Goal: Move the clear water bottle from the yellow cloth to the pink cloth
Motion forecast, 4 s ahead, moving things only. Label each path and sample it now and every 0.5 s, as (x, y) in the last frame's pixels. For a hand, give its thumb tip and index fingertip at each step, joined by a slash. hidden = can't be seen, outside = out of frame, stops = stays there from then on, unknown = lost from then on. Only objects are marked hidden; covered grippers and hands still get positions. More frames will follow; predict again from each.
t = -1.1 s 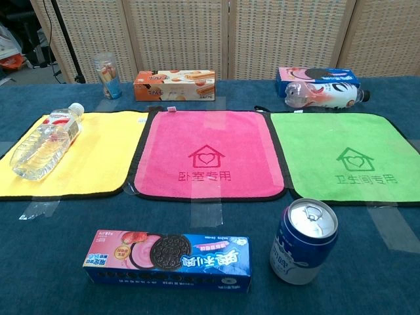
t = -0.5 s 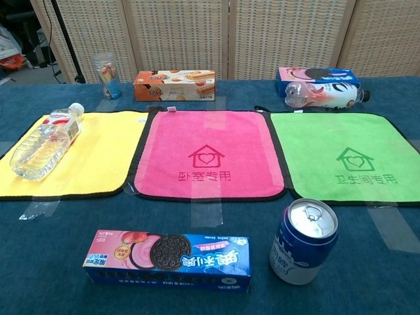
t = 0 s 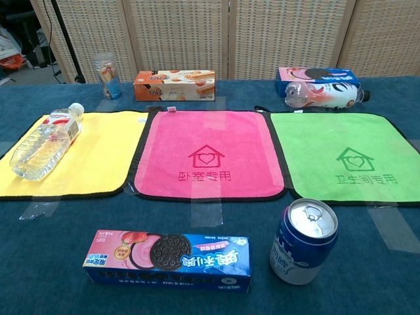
clear water bottle with white cap: (49, 142) (49, 142) (53, 143) (74, 142) (114, 141) (156, 141) (189, 146) (193, 146) (193, 146)
left robot hand: outside outside (36, 115)/(29, 124) (68, 116)/(63, 127) (107, 115)/(101, 126) (150, 118)/(143, 129) (183, 117)/(174, 127) (151, 100)/(141, 95) (43, 96)/(41, 28)

